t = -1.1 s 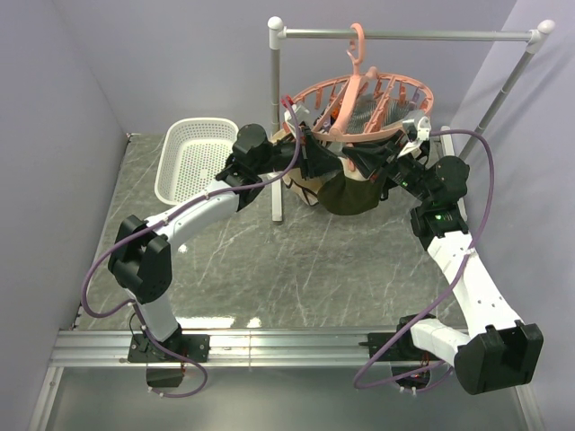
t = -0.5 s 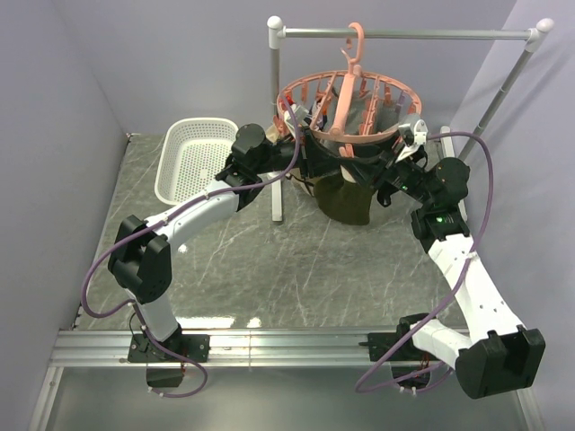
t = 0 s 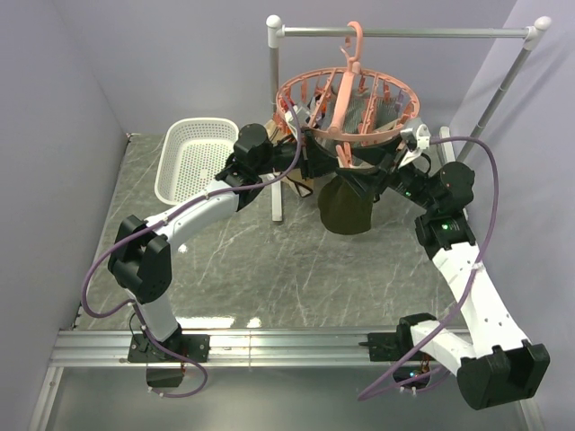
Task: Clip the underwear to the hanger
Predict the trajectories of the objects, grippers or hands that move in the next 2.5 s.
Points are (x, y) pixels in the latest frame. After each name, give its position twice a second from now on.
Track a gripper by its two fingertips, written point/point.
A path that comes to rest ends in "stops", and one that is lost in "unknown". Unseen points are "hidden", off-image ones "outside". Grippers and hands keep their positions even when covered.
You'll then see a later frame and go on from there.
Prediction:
olive green underwear: (348, 198) (346, 187) (352, 181) (359, 174) (361, 171) (361, 170)
grey striped underwear: (361, 114) (355, 107) (354, 104) stops
robot's left gripper: (346, 165)/(346, 165) (342, 164)/(344, 166) (325, 164)/(334, 174) (274, 180)/(295, 198) (180, 185)/(208, 185) (172, 213)/(202, 214)
robot's right gripper: (337, 168)/(350, 149) (343, 169)/(358, 149) (364, 164)/(383, 148) (379, 181)/(402, 166) (379, 213)/(405, 205) (380, 221)/(407, 215)

